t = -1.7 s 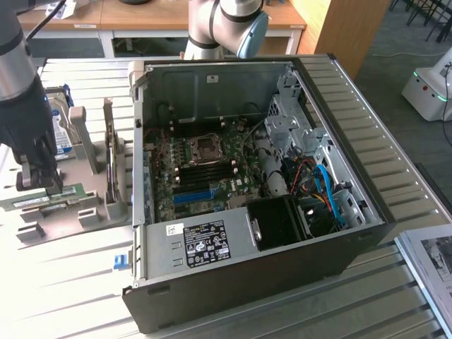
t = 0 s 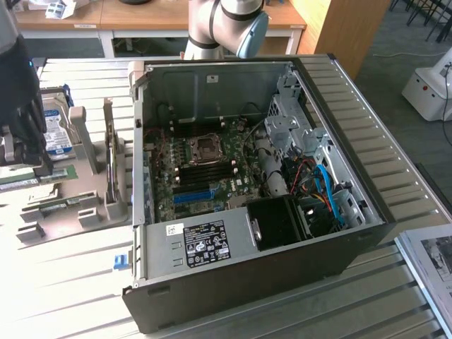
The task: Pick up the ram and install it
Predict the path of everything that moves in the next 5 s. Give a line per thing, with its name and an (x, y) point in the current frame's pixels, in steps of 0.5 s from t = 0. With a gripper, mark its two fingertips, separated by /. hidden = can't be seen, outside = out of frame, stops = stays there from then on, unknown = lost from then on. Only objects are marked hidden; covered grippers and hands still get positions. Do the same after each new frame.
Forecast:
green RAM stick: (30, 179) (26, 173) (22, 167) (19, 161) (15, 155) (12, 149) (8, 144) (6, 140) (6, 139) (7, 139) (9, 139)
black robot gripper: (44, 175)/(44, 172) (41, 169)/(41, 166) (37, 163)/(38, 160) (34, 157)/(34, 154) (30, 150)/(31, 148) (27, 145)/(28, 142) (23, 139)/(24, 136) (21, 134)/(22, 132) (20, 133)/(21, 131) (22, 133)/(22, 130) (24, 133)/(25, 130)

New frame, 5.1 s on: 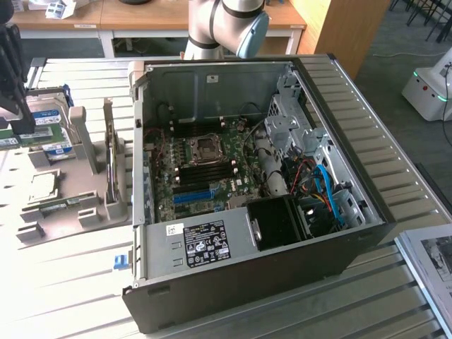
green RAM stick: (10, 138) (14, 138) (18, 138) (23, 137) (28, 137) (33, 136) (37, 136) (42, 136) (46, 135) (51, 135) (56, 135)
black robot gripper: (25, 133)/(25, 130) (29, 132)/(29, 130) (32, 132)/(33, 129) (38, 132)/(38, 129) (43, 132)/(44, 129) (48, 131)/(49, 129) (53, 131)/(54, 128) (58, 131)/(58, 128) (63, 131)/(63, 128) (67, 130)/(68, 127) (72, 130)/(72, 127)

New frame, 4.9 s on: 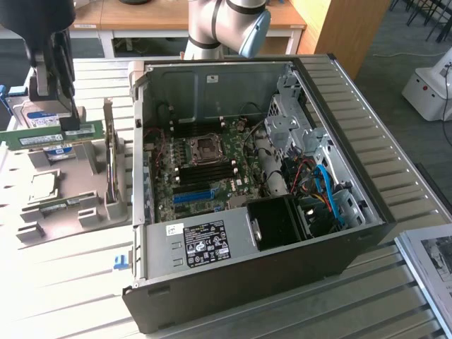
green RAM stick: (54, 135) (60, 135) (66, 134) (71, 134) (76, 133) (82, 133) (87, 133) (93, 132) (99, 132) (104, 132) (110, 131)
black robot gripper: (71, 130)/(71, 127) (77, 130)/(77, 127) (83, 129)/(83, 126) (88, 129)/(88, 126) (93, 128)/(93, 125) (99, 128)/(99, 125) (104, 128)/(104, 125) (109, 127)/(109, 125) (115, 127)/(115, 124) (121, 127)/(121, 124) (126, 127)/(126, 124)

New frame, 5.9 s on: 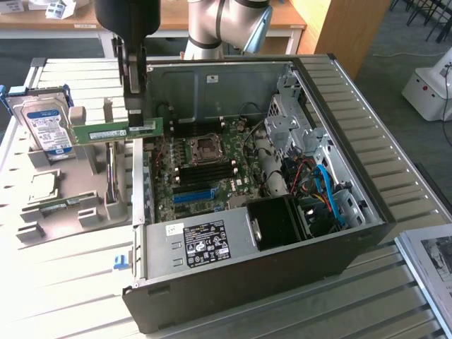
green RAM stick: (119, 131) (126, 130) (131, 130) (137, 130) (143, 129) (149, 128) (155, 128) (161, 127) (168, 127) (174, 127) (180, 126)
black robot gripper: (136, 126)/(136, 124) (143, 126)/(143, 123) (148, 125)/(148, 122) (154, 125)/(154, 122) (160, 124)/(160, 121) (166, 124)/(166, 121) (172, 124)/(172, 121) (178, 123)/(178, 120) (185, 123)/(185, 120) (191, 122)/(191, 120) (197, 122)/(197, 119)

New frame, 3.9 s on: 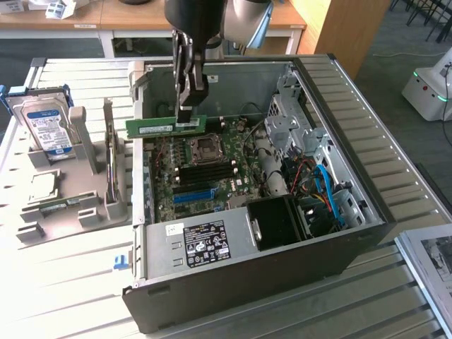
green RAM stick: (167, 127) (173, 127) (179, 126) (185, 126) (189, 125) (206, 124) (207, 125) (209, 125) (211, 126) stops
black robot gripper: (184, 123)/(184, 120) (190, 122)/(190, 120) (196, 122)/(196, 119) (202, 122)/(202, 119) (207, 121)/(207, 118) (224, 120)/(224, 117) (224, 120)/(224, 117) (226, 120)/(226, 117) (228, 120)/(228, 117) stops

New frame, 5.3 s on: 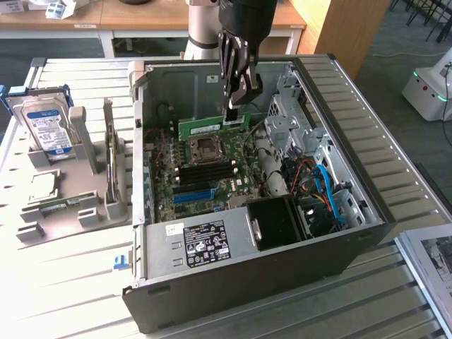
green RAM stick: (214, 126) (214, 125) (214, 125) (213, 124) (212, 120) (212, 117) (212, 116) (211, 117) (211, 119) (211, 123) (211, 126)
black robot gripper: (231, 120)/(230, 117) (230, 119)/(230, 117) (230, 119)/(229, 116) (230, 118)/(229, 115) (229, 114)/(228, 112) (228, 112)/(227, 109) (227, 111)/(227, 108) (227, 112)/(226, 110) (227, 115)/(226, 112) (226, 119)/(226, 116) (226, 122)/(225, 119)

